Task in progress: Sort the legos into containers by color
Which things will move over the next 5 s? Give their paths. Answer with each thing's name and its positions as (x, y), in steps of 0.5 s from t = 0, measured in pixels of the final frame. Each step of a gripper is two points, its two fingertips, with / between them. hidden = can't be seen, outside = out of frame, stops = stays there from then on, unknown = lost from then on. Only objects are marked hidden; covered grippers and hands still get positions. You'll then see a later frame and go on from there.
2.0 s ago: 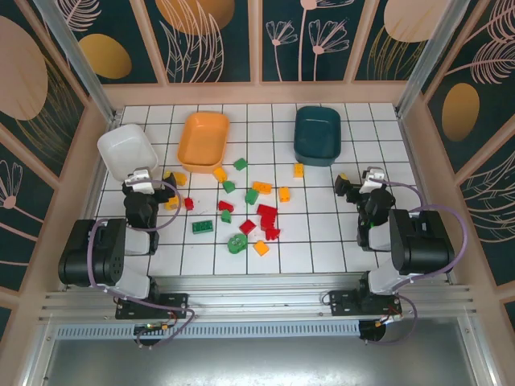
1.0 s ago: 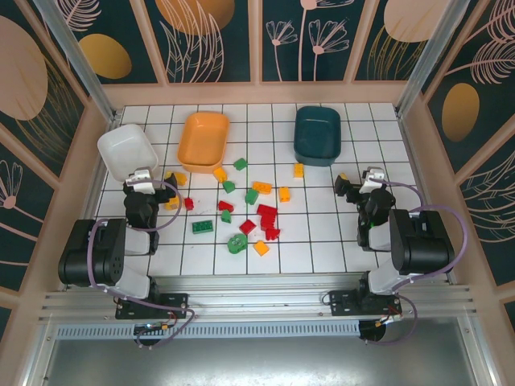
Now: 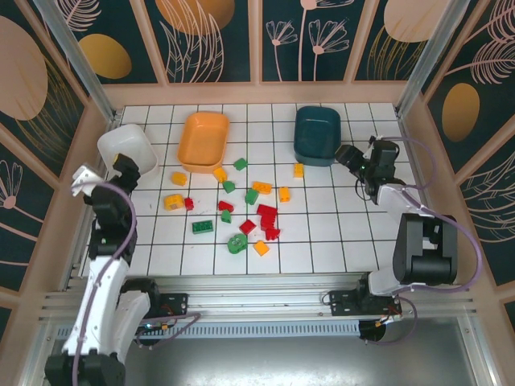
white container: (128, 153) (129, 158) (129, 157) (128, 155) (122, 125) (214, 96) (250, 106) (249, 121) (248, 132) (249, 137) (249, 138)
dark teal container: (317, 136) (317, 136) (317, 136) (317, 136) (317, 136) (317, 136) (317, 136) (317, 136) (317, 136) (311, 135) (300, 138)
robot's left gripper: (96, 179)/(117, 157) (112, 148)/(131, 133) (141, 155)/(155, 148) (149, 155)/(152, 154) (150, 134)/(151, 134) (239, 109)/(240, 110) (271, 120)/(272, 120) (269, 131)/(270, 131) (269, 144)/(269, 144) (267, 149)/(279, 145) (238, 131)/(254, 125)
robot's right gripper: (341, 151)/(354, 161) (326, 157)/(341, 166) (324, 159)/(339, 168) (325, 160)/(339, 168) (325, 157)/(339, 165) (330, 154)/(344, 162) (332, 157)/(346, 165) (332, 156)/(346, 165) (333, 145)/(349, 153) (329, 144)/(336, 147) (317, 147)/(320, 147)

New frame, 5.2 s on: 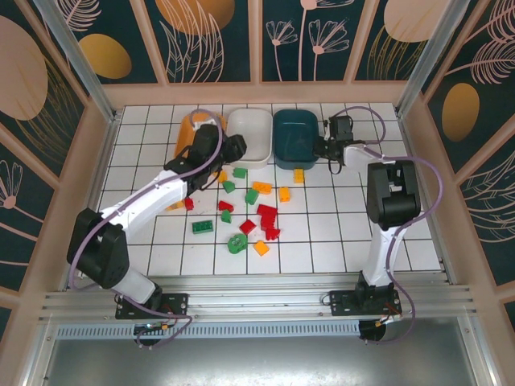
small yellow brick: (299, 175) (299, 175) (299, 175) hidden hidden (294, 152) (299, 154) stops
robot's left gripper: (225, 146)/(240, 141) (212, 168)/(231, 160) (191, 205)/(208, 191) (190, 203)/(205, 189) (190, 203)/(204, 188) (205, 203)/(220, 188) (206, 204)/(223, 190) (190, 205)/(207, 190) (188, 207)/(205, 192) stops
robot's right gripper: (316, 148)/(319, 148) (313, 143)/(329, 146) (295, 175)/(315, 175) (295, 181)/(306, 181) (286, 176)/(293, 176) (295, 149)/(307, 150) (277, 160)/(291, 159) (246, 205)/(260, 197) (241, 202)/(254, 194) (240, 201)/(253, 193) (242, 197)/(249, 193)

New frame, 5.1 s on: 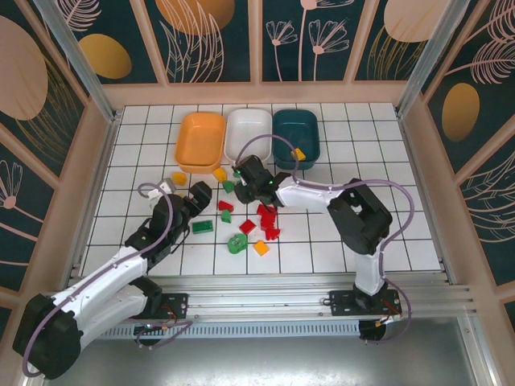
green brick: hidden (245, 131) (242, 150) (241, 157) (241, 157) (241, 157) (241, 157) (241, 157) hidden hidden hidden
long red brick: (267, 211) (267, 211) (267, 211) (267, 211) (267, 211) hidden (277, 211) (266, 190) (234, 161) (213, 153) (209, 156)
robot's left gripper: (187, 201)/(205, 186) (199, 195)/(219, 180) (197, 195)/(216, 180) (199, 200)/(217, 186) (219, 205)/(236, 194) (216, 207)/(233, 197) (215, 207)/(233, 196) (207, 200)/(225, 188) (179, 197)/(194, 179) (178, 204)/(194, 188) (179, 206)/(194, 190)
robot's right gripper: (241, 190)/(248, 187) (244, 139)/(252, 136) (236, 141)/(250, 138) (261, 169)/(278, 165) (253, 204)/(273, 199) (258, 214)/(278, 206) (271, 204)/(281, 201) (269, 196)/(277, 194) (222, 142)/(230, 140) (204, 142)/(211, 140) (199, 130)/(214, 129)

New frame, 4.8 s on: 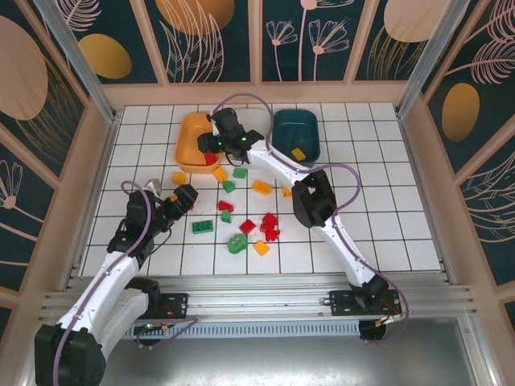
small yellow brick: (287, 190) (287, 190) (287, 190) (287, 190) hidden hidden hidden hidden (292, 135) stops
robot's left gripper: (179, 206)/(194, 190) (180, 204)/(195, 189) (199, 198)/(212, 184) (223, 195)/(237, 183) (222, 193)/(235, 181) (208, 194)/(225, 179) (193, 195)/(211, 178) (195, 187)/(215, 172) (180, 197)/(197, 179) (180, 215)/(192, 196) (180, 214)/(191, 195)
robot's right gripper: (202, 142)/(213, 141) (221, 129)/(236, 127) (272, 181)/(293, 178) (279, 189)/(297, 185) (282, 192)/(293, 190) (284, 174)/(292, 173) (295, 145)/(303, 145) (290, 139)/(306, 141) (231, 174)/(244, 169) (222, 186)/(235, 181) (220, 187)/(231, 182)

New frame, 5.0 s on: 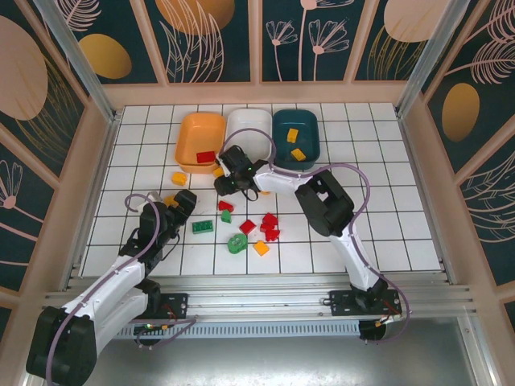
robot's left gripper: (180, 214)/(191, 195) (180, 212)/(192, 195) (190, 200)/(206, 188) (182, 204)/(200, 195) (189, 204)/(199, 200) (207, 188)/(212, 187) (210, 145)/(215, 143) (201, 140)/(213, 136) (196, 157)/(212, 149) (192, 183)/(208, 173) (192, 182)/(208, 172)
robot's right gripper: (220, 187)/(230, 183) (225, 186)/(232, 183) (241, 139)/(254, 137) (241, 142)/(258, 139) (257, 160)/(269, 158) (268, 173)/(279, 173) (275, 176)/(287, 175) (288, 163)/(306, 164) (259, 189)/(276, 183) (254, 189)/(270, 181) (251, 190)/(258, 187)

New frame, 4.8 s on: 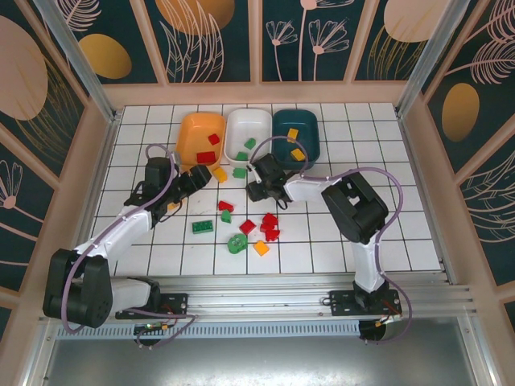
curved red brick: (226, 206) (226, 206) (226, 206) (226, 206) (226, 206) (226, 206) hidden hidden hidden (254, 215) (254, 215)
robot's left gripper: (192, 182)/(208, 173) (186, 182)/(201, 172) (163, 204)/(183, 186) (180, 197)/(195, 185) (185, 209)/(204, 199) (177, 211)/(196, 198) (175, 213)/(195, 199) (175, 213)/(195, 199) (176, 214)/(196, 200) stops
robot's right gripper: (252, 190)/(266, 183) (251, 183)/(258, 180) (287, 138)/(294, 138) (284, 135)/(301, 136) (234, 185)/(248, 181) (217, 201)/(230, 194) (217, 200)/(230, 194) (216, 202)/(231, 194) (220, 205)/(231, 198) (229, 197)/(236, 194) (239, 193)/(253, 189)

